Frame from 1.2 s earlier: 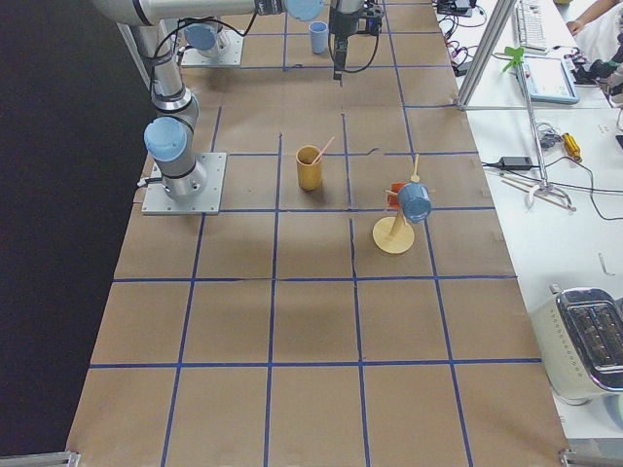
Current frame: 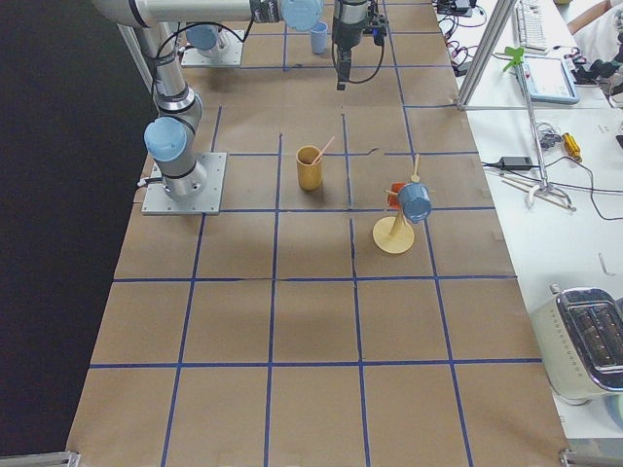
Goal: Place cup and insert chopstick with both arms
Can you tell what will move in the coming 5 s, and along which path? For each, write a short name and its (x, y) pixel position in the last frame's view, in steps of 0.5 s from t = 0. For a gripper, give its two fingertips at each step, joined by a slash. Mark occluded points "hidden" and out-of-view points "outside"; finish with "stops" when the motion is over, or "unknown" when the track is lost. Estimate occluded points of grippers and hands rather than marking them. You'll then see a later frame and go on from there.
light blue cup: (318, 37) hidden hidden hidden (339, 49) (340, 62) (344, 88) (345, 93) stops
pink chopstick: (317, 158) (317, 158) (317, 158) (317, 159) (316, 160) (316, 160) (317, 158) (318, 134) (320, 104) (338, 79) (357, 54)
left gripper: (341, 91)/(341, 87) (340, 117)/(340, 113) (339, 144)/(339, 140) (336, 149)/(335, 145) (332, 151)/(332, 147) (332, 149)/(331, 145) (334, 142)/(333, 139) (338, 116)/(337, 113) (344, 86)/(344, 83) (362, 60)/(362, 57) (381, 34)/(381, 31)
right gripper: outside outside outside outside (343, 47)/(343, 42) (344, 59)/(344, 54) (347, 83)/(347, 78) outside outside outside outside

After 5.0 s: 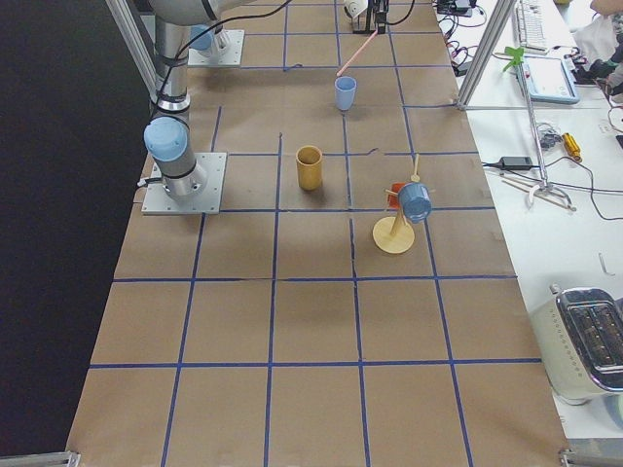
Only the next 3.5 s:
pink chopstick: (357, 54) (357, 58) (356, 63) (355, 73) (353, 84) stops
left gripper: (381, 34)/(381, 31) (379, 41)/(379, 38) (378, 48)/(378, 45) (375, 58)/(375, 54) (371, 68)/(371, 64) (363, 74)/(363, 70) (354, 79)/(354, 75) (343, 82)/(344, 79)

